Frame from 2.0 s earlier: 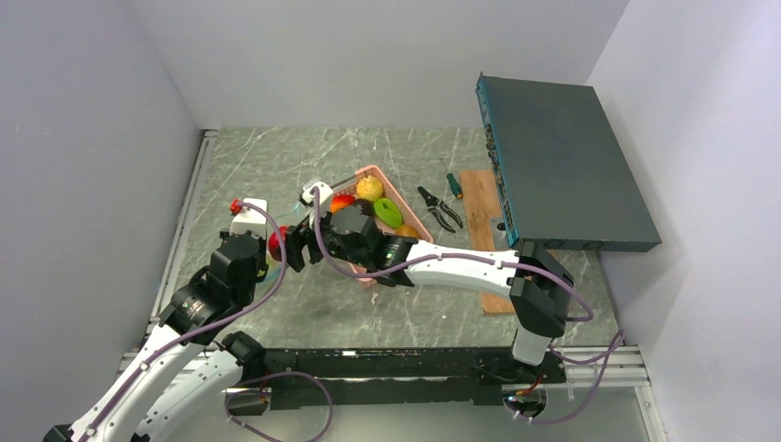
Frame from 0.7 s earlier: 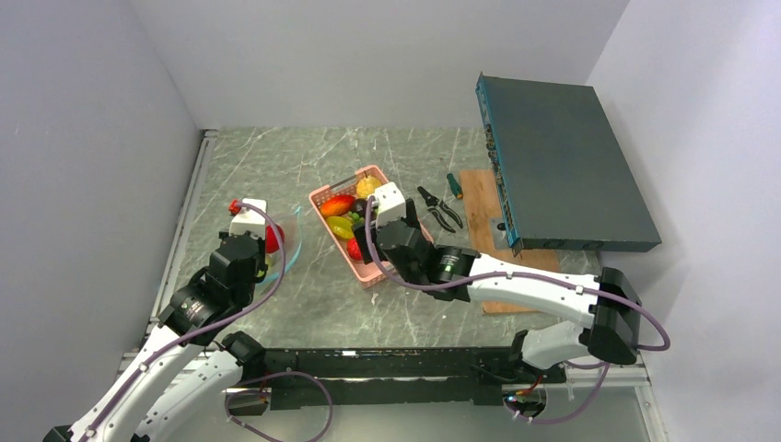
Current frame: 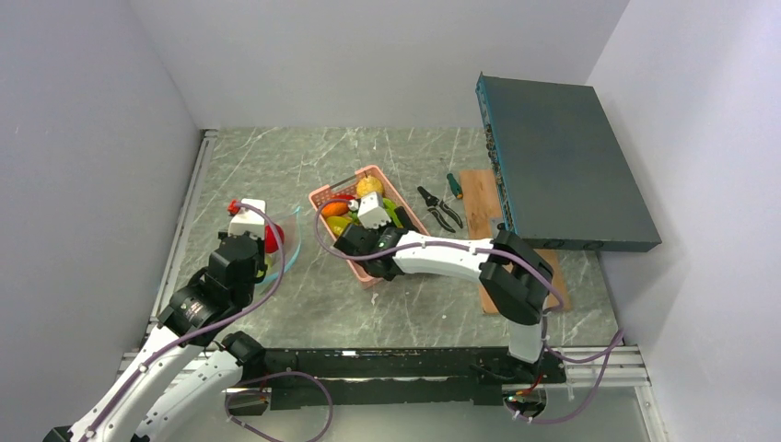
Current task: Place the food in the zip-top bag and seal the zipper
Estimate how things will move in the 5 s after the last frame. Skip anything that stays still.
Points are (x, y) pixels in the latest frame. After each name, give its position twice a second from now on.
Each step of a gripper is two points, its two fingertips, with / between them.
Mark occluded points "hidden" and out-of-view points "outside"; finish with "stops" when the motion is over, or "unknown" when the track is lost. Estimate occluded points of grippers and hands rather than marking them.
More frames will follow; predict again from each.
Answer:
orange-brown potato: hidden hidden hidden hidden (341, 238) (290, 246) (286, 244) (279, 250) (273, 261) stops
robot's right gripper: (392, 242)/(418, 229) (396, 243)/(419, 232) (396, 244)/(417, 235) (378, 246)/(401, 235) (329, 248)/(349, 235) (280, 249)/(291, 246) (282, 238)/(297, 247) (275, 238)/(294, 248) (276, 242)/(297, 248) (300, 243)/(313, 238) (358, 226)/(358, 226)

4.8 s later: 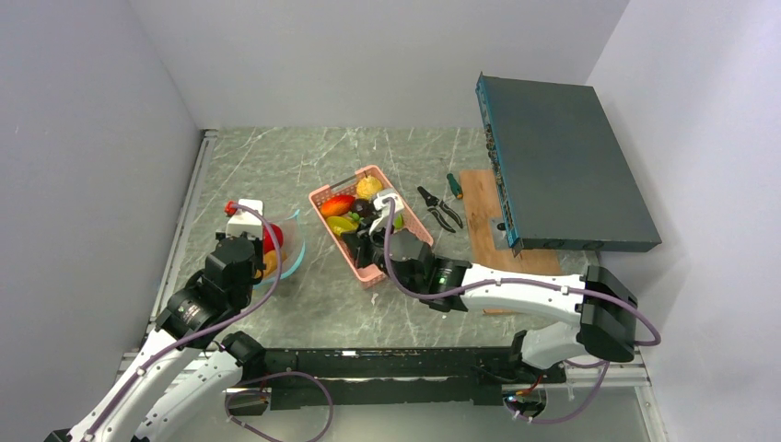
yellow pear: (370, 188) (370, 188) hidden hidden hidden hidden hidden (328, 213) (281, 251) (271, 249) (263, 248)
robot's right gripper: (343, 232)/(343, 232) (381, 209)/(392, 207) (360, 189)/(380, 186) (361, 182)/(373, 180) (363, 177)/(371, 174) (369, 174)/(369, 174) (371, 168)/(371, 167) (327, 195)/(328, 195) (291, 229)/(291, 229) (266, 228)/(281, 228) (271, 242)/(292, 239)

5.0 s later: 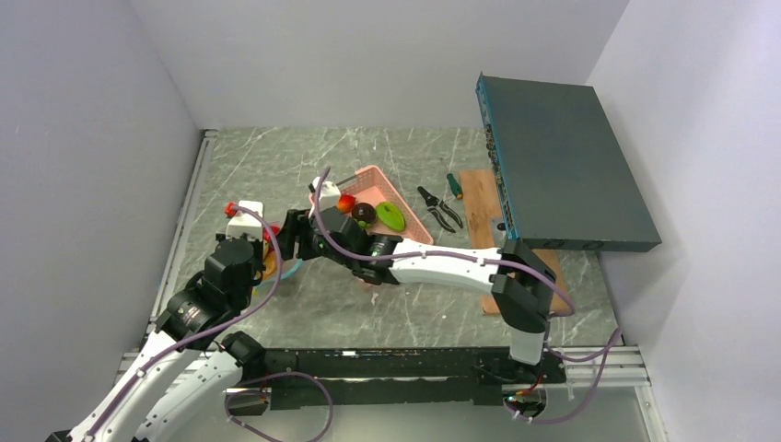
yellow starfruit: hidden hidden (343, 227) (343, 227) (343, 227) (343, 227) (343, 227) (344, 226) (351, 222) (358, 222) (358, 223)
robot's right gripper: (272, 241)/(293, 237) (293, 248)/(316, 235) (342, 225)/(368, 213) (365, 237)/(390, 227) (350, 234)/(364, 227) (339, 224)/(346, 220) (338, 225)/(346, 221) (342, 219)/(342, 219) (350, 215)/(350, 215) (360, 211)/(360, 211) (365, 209)/(365, 209)

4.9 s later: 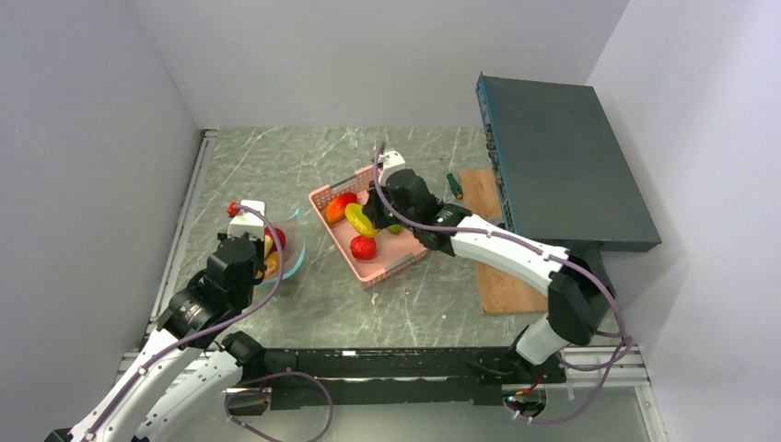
yellow starfruit: (360, 221) (334, 238) (294, 253) (275, 250) (270, 256) (277, 252) (282, 249) (282, 249) (282, 251) (282, 255) (282, 258)
robot's right gripper: (365, 209)/(365, 209) (334, 232)/(334, 232) (298, 239)/(298, 239) (274, 230)/(274, 230) (272, 246)/(273, 246) (278, 244)/(283, 241) (307, 241)/(315, 236) (352, 208)/(370, 207) (341, 207)/(359, 212) stops

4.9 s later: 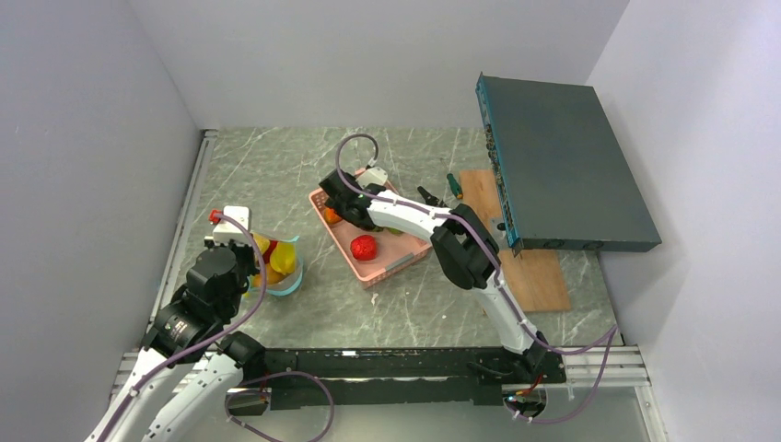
red-orange mango: (338, 210) (338, 208) hidden (379, 212) (312, 252) (280, 266) (268, 253) (263, 255) (259, 256) (258, 259) (250, 267)
robot's left gripper: (244, 236)/(244, 236) (244, 235)/(244, 235) (243, 234)/(243, 234) (246, 234)/(246, 234) (245, 234)/(245, 234) (243, 234)/(243, 234) (241, 235)/(241, 235) (240, 235)/(240, 235) (241, 235)/(241, 235) (244, 235)/(244, 235) (231, 225)/(231, 225)
robot's right gripper: (337, 203)/(353, 214) (337, 202)/(348, 210) (351, 204)/(365, 208) (378, 219)/(393, 216) (306, 251)/(317, 249) (276, 269)/(288, 267) (266, 252)/(280, 253) (251, 253)/(275, 254) (271, 263)/(295, 260) (280, 294)/(304, 282) (296, 305)/(319, 288)

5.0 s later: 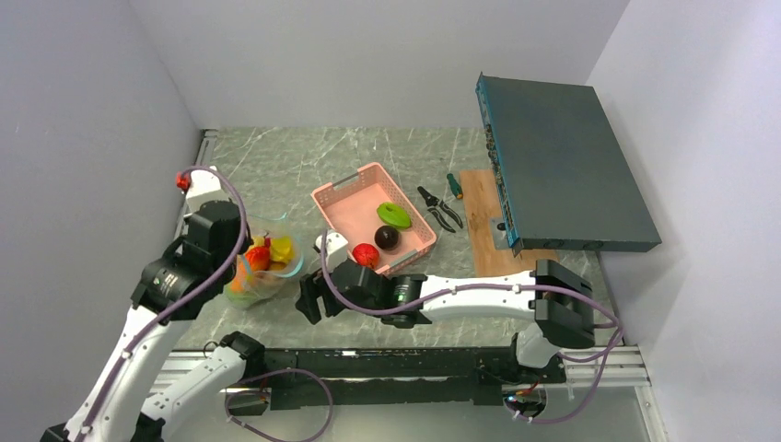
clear zip-top bag with blue zipper: (262, 266) (272, 272) (269, 273) (265, 273) (263, 274) (270, 280) (289, 282) (320, 288) (324, 292) stops
red bell pepper: (261, 252) (268, 266) (265, 269) (261, 272) (259, 276) (269, 285) hidden hidden hidden hidden hidden
orange-brown potato: (266, 276) (284, 275) (283, 276) (282, 277) (281, 278) hidden hidden (323, 281) (327, 283) (325, 283) (321, 287)
yellow pear: (253, 249) (256, 266) (254, 270) (252, 274) (251, 279) (256, 287) (280, 294) (302, 306) stops
yellow starfruit: (281, 249) (277, 250) (273, 253) (268, 256) (265, 259) (266, 263) (274, 260) (289, 269) hidden hidden (284, 284)
red-orange mango: (249, 267) (267, 288) (266, 290) (265, 292) (266, 294) (283, 299) (299, 295) (332, 297) stops
robot's left gripper: (232, 224)/(232, 224) (240, 257)/(240, 257) (254, 274)/(254, 274) (243, 277)/(243, 277) (236, 284)/(236, 284) (212, 295)/(229, 275) (253, 253)/(289, 271) (306, 254)/(325, 282) (324, 273)/(324, 273) (322, 273)/(322, 273) (321, 231)/(338, 264)
robot's right gripper: (297, 304)/(321, 287) (315, 312)/(338, 289) (288, 311)/(312, 286) (278, 311)/(296, 289) (273, 296)/(275, 293) (293, 282)/(294, 279) (313, 276)/(313, 273) (332, 273)/(332, 270) (340, 288)/(342, 272) (343, 278)/(346, 270) (340, 280)/(340, 280)

